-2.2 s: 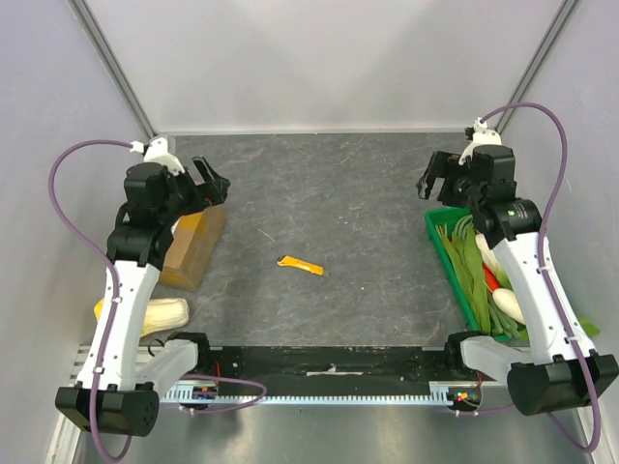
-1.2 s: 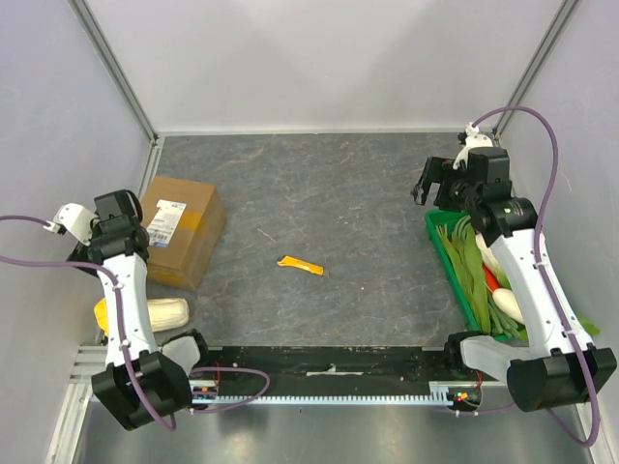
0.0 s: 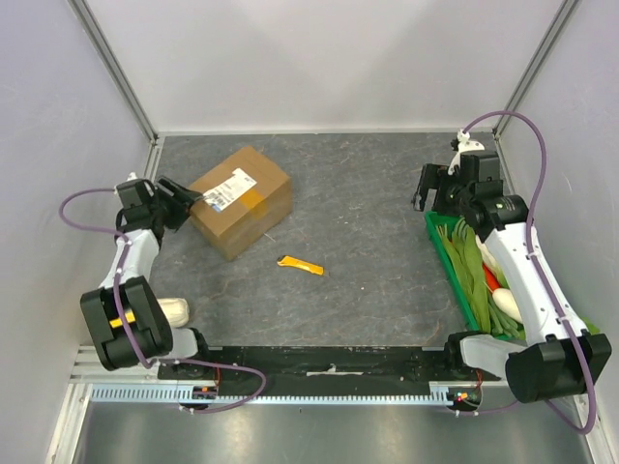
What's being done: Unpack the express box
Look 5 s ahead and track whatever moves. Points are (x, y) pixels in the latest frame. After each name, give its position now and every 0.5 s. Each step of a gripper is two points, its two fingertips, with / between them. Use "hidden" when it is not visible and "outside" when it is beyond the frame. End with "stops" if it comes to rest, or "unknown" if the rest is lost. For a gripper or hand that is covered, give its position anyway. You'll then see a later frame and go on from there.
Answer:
brown cardboard box: (240, 202) (245, 202) (248, 202) (248, 202) (249, 202) (272, 197) (295, 199) (295, 199) (299, 197) (311, 190) (315, 200)
robot's left gripper: (189, 213)/(199, 195) (190, 195)/(204, 177) (185, 188)/(200, 172) (187, 186)/(200, 169) (203, 192)/(213, 177) (239, 198)/(249, 184) (237, 208)/(248, 192) (245, 191)/(254, 178) (265, 194)/(270, 187) (293, 178)/(299, 172) (310, 170)/(315, 164)
robot's right gripper: (413, 200)/(446, 204) (400, 193)/(431, 197) (334, 173)/(363, 170) (298, 195)/(299, 195) (294, 208)/(294, 208) (318, 174)/(322, 174) (325, 161)/(346, 164) (319, 165)/(335, 166) (323, 181)/(329, 181) (344, 177)/(350, 178) (346, 213)/(353, 214)

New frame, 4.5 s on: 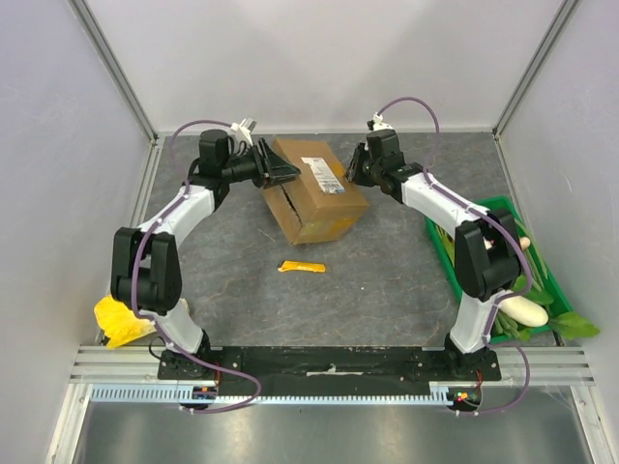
yellow utility knife: (302, 267) (302, 267) (302, 267) (302, 268) (302, 268) (302, 268) (302, 268) (302, 268) (300, 272) (311, 231) (327, 173)
robot's left gripper: (295, 177)/(301, 172) (309, 168)/(315, 163) (264, 164)/(276, 155) (250, 197)/(263, 187) (256, 212)/(268, 201) (235, 208)/(245, 196) (234, 211)/(244, 198) (234, 211)/(244, 198) (234, 211)/(245, 198) (235, 205)/(245, 193) (244, 187)/(253, 176)
robot's right gripper: (344, 176)/(351, 178) (346, 214)/(353, 215) (345, 185)/(369, 188) (346, 173)/(372, 172) (269, 263)/(277, 248) (289, 279)/(297, 261) (294, 271)/(303, 250) (295, 272)/(301, 259) (296, 274)/(298, 268) (292, 256)/(296, 251) (318, 163)/(325, 159)

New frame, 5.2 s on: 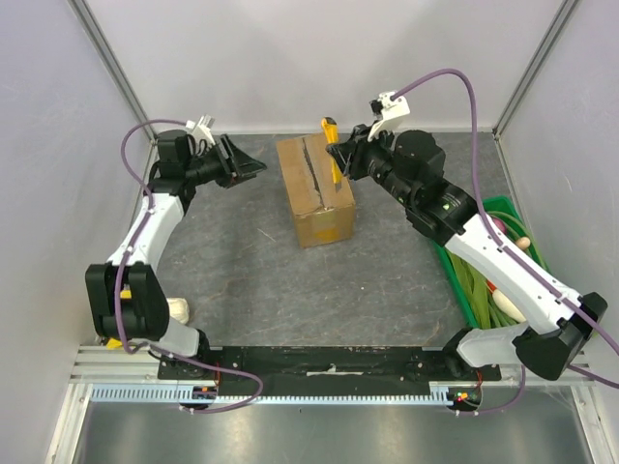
yellow utility knife: (333, 152) (330, 151) (330, 152) (328, 148) (326, 145) hidden (326, 151) (325, 149) (325, 148) (333, 142) (334, 133)
robot's left gripper: (257, 173)/(266, 166) (309, 167)/(319, 175) (325, 170)/(335, 179) (335, 172)/(335, 172) (326, 168)/(326, 168) (323, 166)/(323, 166) (312, 153)/(312, 153) (312, 148)/(312, 148) (311, 147)/(311, 147) (282, 127)/(308, 145) (263, 118)/(282, 130)
robot's right gripper: (329, 146)/(336, 143) (328, 144)/(334, 144) (328, 146)/(334, 146) (327, 147)/(337, 147) (327, 130)/(355, 135) (335, 127)/(362, 135) (335, 133)/(355, 142) (328, 144)/(337, 149) (330, 143)/(331, 144) (342, 135)/(344, 135) (342, 127)/(343, 127)

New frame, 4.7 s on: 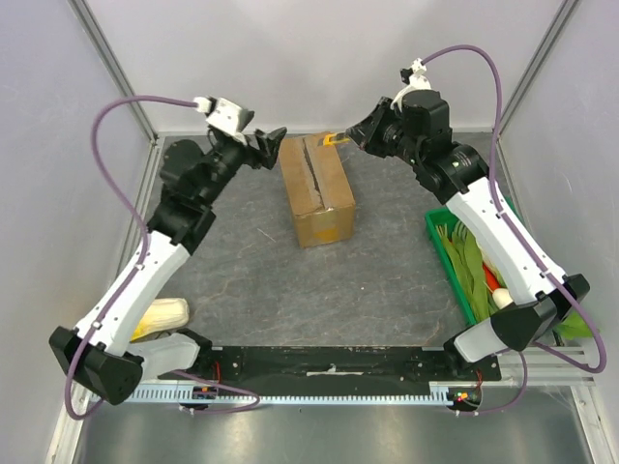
yellow utility knife: (340, 138) (330, 135) (323, 139) (317, 143) (317, 144) (320, 142) (323, 136) (325, 135) (326, 137) (329, 141) (334, 147)
robot's left gripper: (258, 113)/(286, 128) (268, 127)/(277, 138) (286, 147)/(285, 157) (296, 152)/(294, 157) (295, 151)/(294, 153) (295, 151)/(295, 151) (297, 145)/(297, 145) (302, 146)/(302, 146) (303, 149)/(303, 149) (297, 152)/(297, 157) (265, 164)/(277, 157)
robot's right gripper: (349, 132)/(351, 132) (341, 128)/(342, 128) (332, 135)/(333, 134) (328, 139)/(329, 138) (327, 141)/(327, 140) (322, 151)/(329, 139) (318, 149)/(322, 136) (316, 145)/(320, 138) (319, 141)/(320, 139) (323, 142)/(324, 141) (335, 143)/(336, 143)

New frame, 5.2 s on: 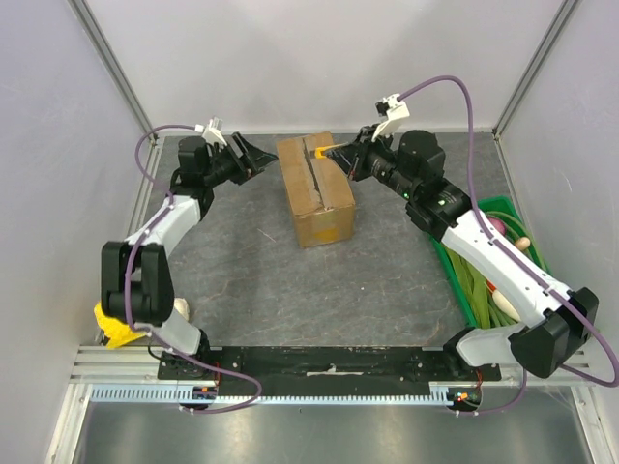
brown cardboard box: (316, 189) (317, 190) (324, 197) (332, 209) stops
yellow utility knife: (336, 150) (332, 165) (332, 171) hidden hidden hidden hidden hidden hidden hidden hidden
robot's left gripper: (265, 167)/(277, 157) (281, 163)/(287, 158) (289, 167)/(293, 165) (298, 182)/(307, 178) (296, 196)/(308, 188) (297, 200)/(308, 192) stops
robot's right gripper: (331, 150)/(332, 149) (330, 163)/(331, 163) (326, 171)/(327, 171) (333, 167)/(334, 167) (335, 161)/(336, 161) (333, 165)/(334, 165) (332, 169)/(333, 169) (333, 171)/(334, 171) (334, 184)/(335, 184) (335, 197)/(336, 197) (338, 207)/(339, 207)

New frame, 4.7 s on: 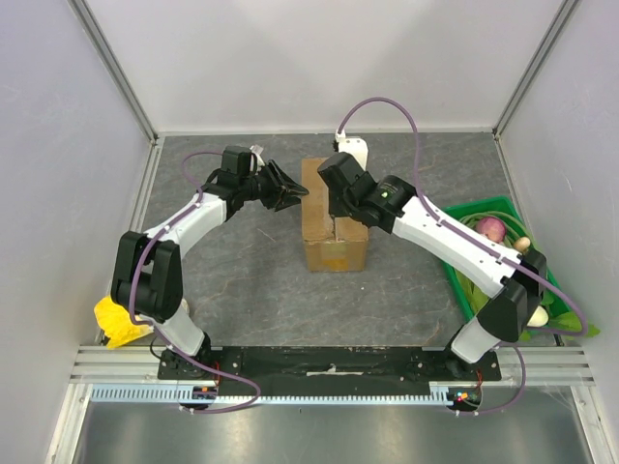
yellow utility knife: hidden hidden hidden (342, 222) (345, 226) (353, 228) hidden hidden hidden (339, 204) (323, 211)
robot's left gripper: (300, 199)/(306, 192) (301, 199)/(306, 192) (300, 199)/(306, 192) (300, 199)/(306, 192) (300, 200)/(306, 193) (297, 204)/(308, 191) (299, 207)/(310, 200) (311, 196)/(320, 191) (291, 187)/(306, 182) (286, 210)/(294, 207) (291, 215)/(294, 214)
robot's right gripper: (336, 202)/(337, 202) (340, 210)/(341, 210) (339, 219)/(340, 219) (339, 223)/(340, 223) (340, 227)/(341, 227) (362, 218)/(363, 218) (382, 221)/(383, 221) (364, 227)/(365, 226) (362, 209)/(363, 209) (338, 200)/(338, 199) (317, 213)/(317, 213)

